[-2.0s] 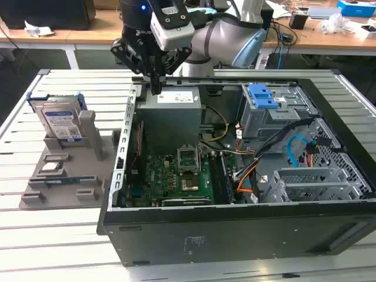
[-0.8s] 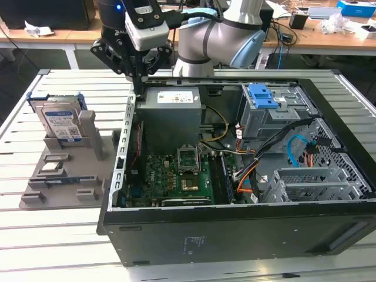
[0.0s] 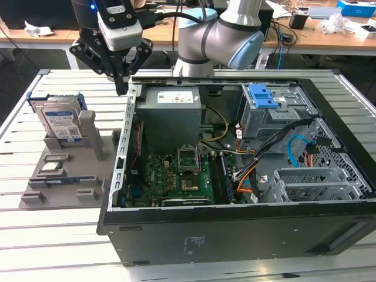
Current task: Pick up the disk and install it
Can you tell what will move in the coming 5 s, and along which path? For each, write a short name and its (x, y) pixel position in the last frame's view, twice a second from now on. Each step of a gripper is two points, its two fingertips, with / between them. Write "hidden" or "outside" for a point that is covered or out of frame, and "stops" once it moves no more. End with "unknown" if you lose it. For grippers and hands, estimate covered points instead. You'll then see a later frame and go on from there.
gripper: (120, 95)/(125, 94) (111, 95)/(116, 94) (102, 95)/(107, 94) (93, 95)/(98, 94) (84, 96)/(89, 94) (75, 96)/(80, 95) (66, 96)/(70, 95) (56, 96)/(61, 95) (46, 96)/(51, 95) (36, 96)/(41, 95) (27, 96)/(31, 95)

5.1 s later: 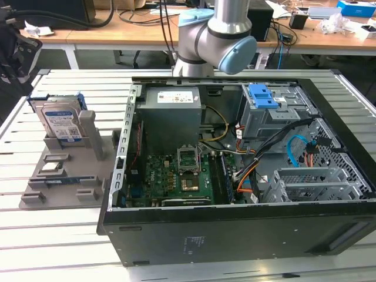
gripper: (25, 96)/(29, 95) outside outside outside outside outside outside outside outside (9, 96)/(13, 95) (12, 96)/(16, 95)

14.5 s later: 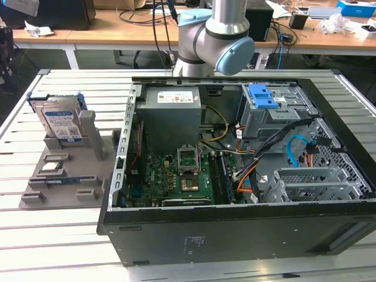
gripper: (12, 95)/(13, 92) (11, 96)/(14, 91) (11, 97)/(14, 91) (11, 98)/(14, 90) (11, 100)/(15, 89) (10, 100)/(17, 85) (12, 97)/(21, 81) (14, 95)/(23, 78) (16, 93)/(26, 77) (19, 92)/(28, 76) (22, 91)/(31, 76)

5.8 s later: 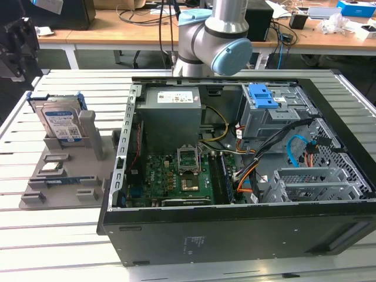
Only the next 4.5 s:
gripper: (29, 90)/(38, 75) (31, 92)/(39, 76) (33, 93)/(41, 78) (35, 95)/(43, 79) (37, 96)/(45, 80) (39, 99)/(47, 83) (40, 102)/(48, 86) (42, 105)/(50, 89) (44, 108)/(52, 93) (47, 112)/(54, 98)

